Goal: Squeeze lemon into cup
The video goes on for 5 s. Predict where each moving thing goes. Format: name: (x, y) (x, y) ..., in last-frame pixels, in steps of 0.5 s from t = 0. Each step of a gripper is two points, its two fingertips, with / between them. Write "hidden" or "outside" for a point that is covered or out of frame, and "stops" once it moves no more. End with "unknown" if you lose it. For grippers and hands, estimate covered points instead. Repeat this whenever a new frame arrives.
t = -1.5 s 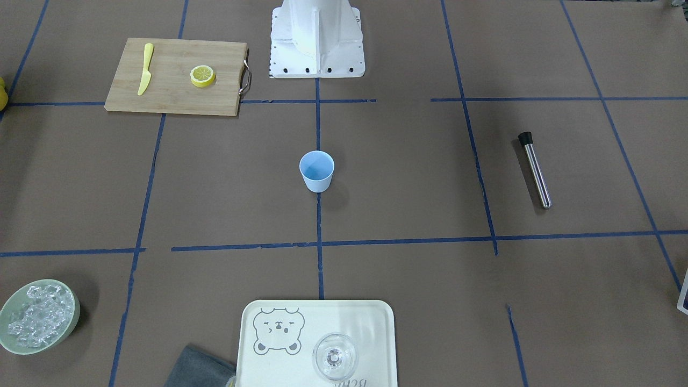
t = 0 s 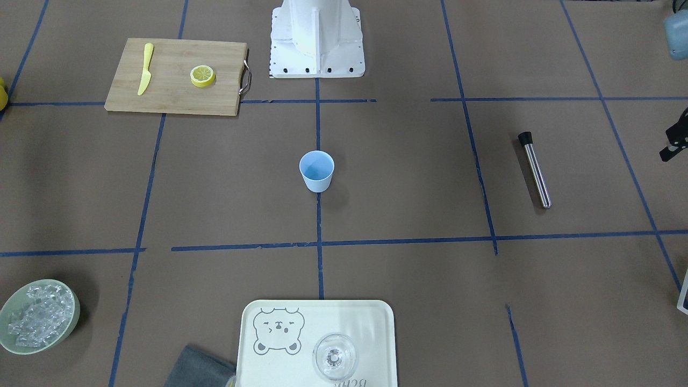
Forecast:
robot's left gripper: outside/(666, 158) (685, 174)/(640, 165) (644, 179)/(602, 170) (637, 180)/(596, 171) stops
robot's right gripper: outside (39, 156)/outside (133, 127)/(89, 131) (191, 105)/(152, 107) (221, 87)/(185, 88) (222, 80)/(188, 82) (220, 83)/(187, 83) (214, 85)/(182, 86) (214, 81)/(181, 82) (218, 77)/(185, 78) (219, 76)/(186, 77)

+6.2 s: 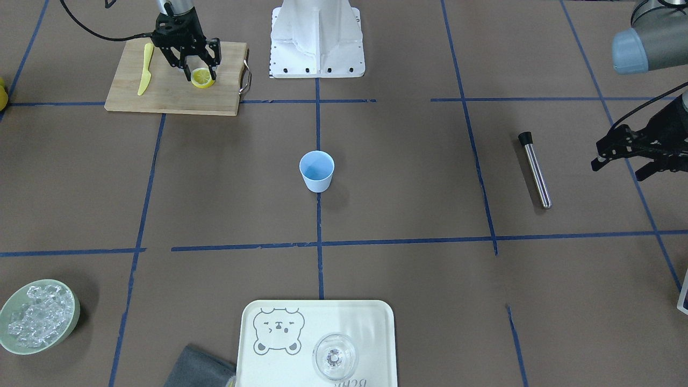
lemon slice: (201, 76) (201, 78) (201, 79) (201, 81) (227, 90) (253, 100) (279, 110) (318, 137) (321, 152) (319, 164) (318, 168)
robot's right gripper: (213, 80)/(191, 82) (209, 78)/(197, 79) (206, 78)/(198, 78) (200, 79)/(198, 79) (199, 72)/(197, 73) (200, 80)/(198, 80) (277, 108)/(275, 108) (317, 135)/(314, 135) (326, 156)/(324, 156) (319, 167)/(317, 166) (318, 168)/(315, 168)

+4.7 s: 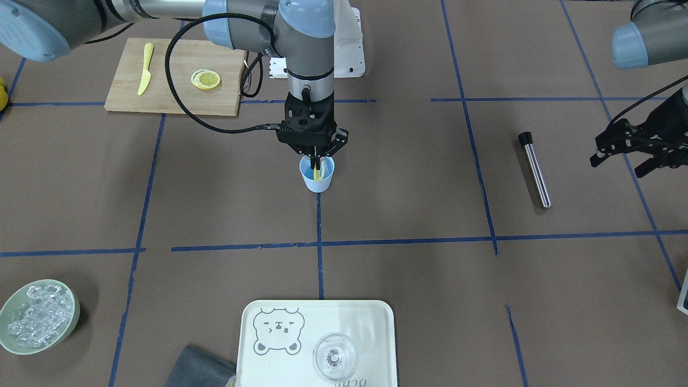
robot's left gripper: (635, 174)/(593, 164) (635, 174)/(593, 164) (635, 174)/(593, 164) (634, 177)/(592, 166) (596, 181)/(558, 176) (586, 187)/(549, 186) (578, 192)/(542, 191) (567, 193)/(532, 193) (563, 195)/(532, 194) (558, 195)/(532, 194) (555, 194)/(531, 193)
robot's right gripper: (318, 169)/(315, 169) (318, 166)/(315, 166) (321, 167)/(310, 166) (322, 166)/(282, 163) (226, 155)/(177, 156) (105, 161)/(49, 167) (61, 158)/(3, 167) stops

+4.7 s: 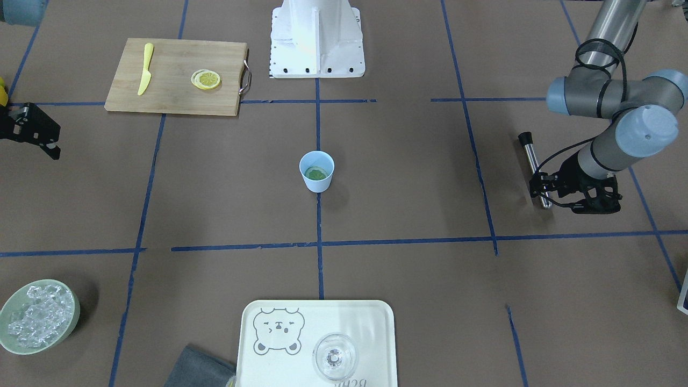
steel muddler with black tip: (534, 169) (534, 169) (536, 170) (538, 172) (534, 172) (498, 168) (445, 152) (388, 135) (347, 129) (332, 140) (318, 150)
robot's left gripper: (557, 194)/(532, 194) (553, 194)/(531, 194) (545, 194)/(535, 194) (538, 185)/(526, 184) (556, 194)/(541, 191) (510, 185)/(492, 179) (466, 158)/(447, 148) (395, 126)/(377, 115) (358, 119)/(343, 110) (340, 131)/(326, 124) (324, 141)/(311, 134)
robot's right gripper: (57, 159)/outside (56, 158)/outside (56, 156)/outside (56, 156)/outside (49, 155)/outside (42, 157)/outside outside outside outside stops

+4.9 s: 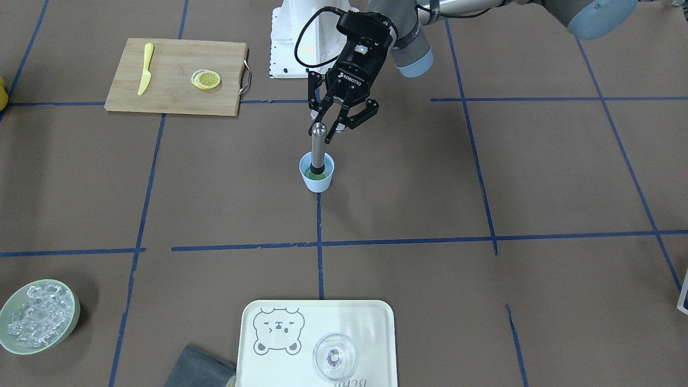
steel muddler with black tip: (318, 149) (317, 151) (316, 153) (317, 156) (319, 160) (316, 151) (311, 126) (343, 130) (379, 134) (481, 121) (571, 109)
robot's left gripper: (325, 141)/(311, 134) (320, 141)/(307, 134) (320, 145)/(307, 139) (322, 152)/(309, 146) (322, 155)/(310, 149) (320, 144)/(308, 138) (318, 114)/(304, 106) (333, 109)/(319, 100) (390, 129)/(377, 118) (530, 141)/(518, 130) (584, 127)/(574, 118)

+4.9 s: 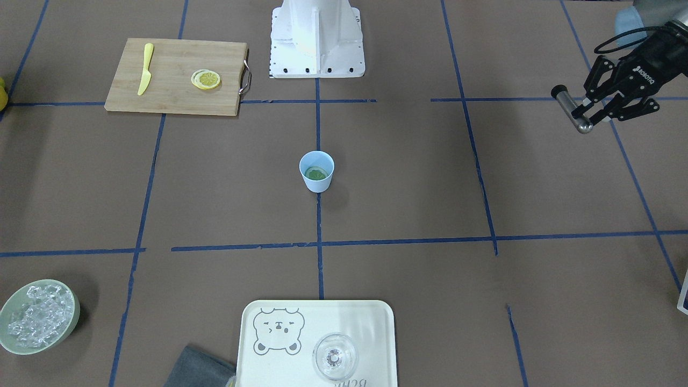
steel muddler with black tip: (572, 109) (566, 109) (549, 116) (546, 138) (542, 160) (540, 165) (539, 167) stops
robot's left gripper: (583, 127)/(573, 118) (582, 131)/(573, 126) (560, 141)/(551, 139) (557, 169)/(547, 168) (553, 187)/(543, 186) (554, 190)/(543, 189) (567, 188)/(535, 186) (610, 181)/(571, 178) outside outside outside

